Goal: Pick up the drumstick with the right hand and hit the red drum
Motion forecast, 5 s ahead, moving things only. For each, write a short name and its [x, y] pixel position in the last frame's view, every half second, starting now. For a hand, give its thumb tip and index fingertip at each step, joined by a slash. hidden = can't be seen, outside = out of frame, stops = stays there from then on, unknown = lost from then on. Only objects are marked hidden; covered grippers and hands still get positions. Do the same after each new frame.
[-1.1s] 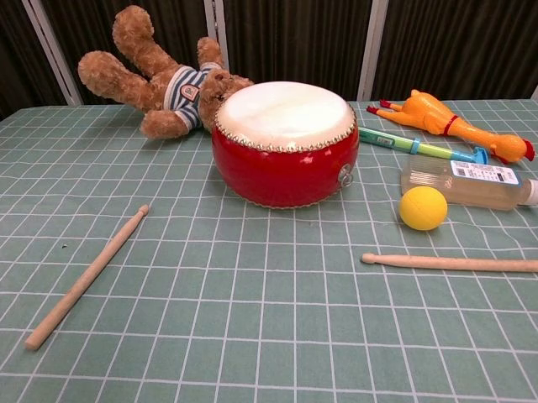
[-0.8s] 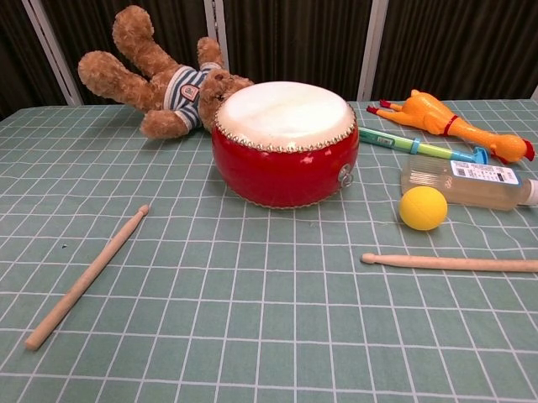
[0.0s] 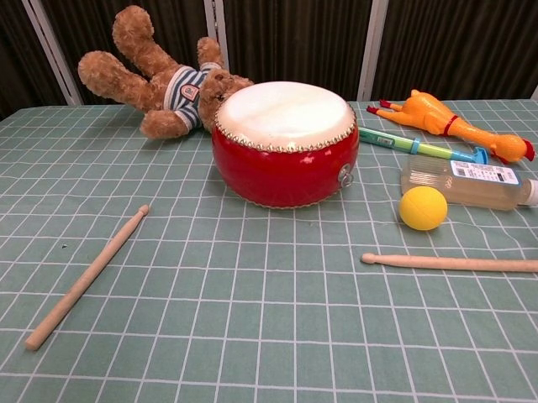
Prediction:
wooden drumstick: [459, 264] [459, 264] [459, 264] [459, 264] [459, 262] [454, 249] [467, 164] [466, 82] [406, 13] [362, 27] [332, 89]
right robot hand: outside [535, 242]/[521, 204] [499, 262]/[490, 236] [509, 272]/[503, 249] [510, 272]/[508, 258] [511, 256]/[509, 242] [529, 205]/[526, 191] outside [450, 41]/[460, 24] [410, 53]/[416, 37] [391, 93]/[383, 76]

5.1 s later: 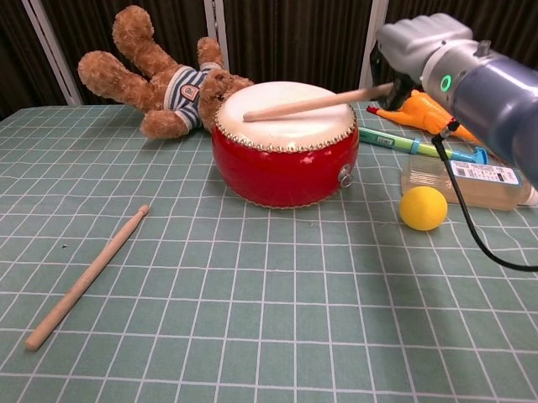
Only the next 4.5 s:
wooden drumstick: [326, 102] [380, 15] [395, 4] [381, 90] [378, 80] [446, 136] [463, 206] [463, 265] [464, 285] [465, 291]
right robot hand: [388, 101]/[377, 84] [395, 33]/[401, 18] [413, 41]/[424, 25] [427, 94]/[421, 78] [434, 85]/[428, 61] [513, 144]/[508, 124] [533, 214]/[528, 196] [534, 270]/[526, 249] [536, 277]/[514, 242] outside

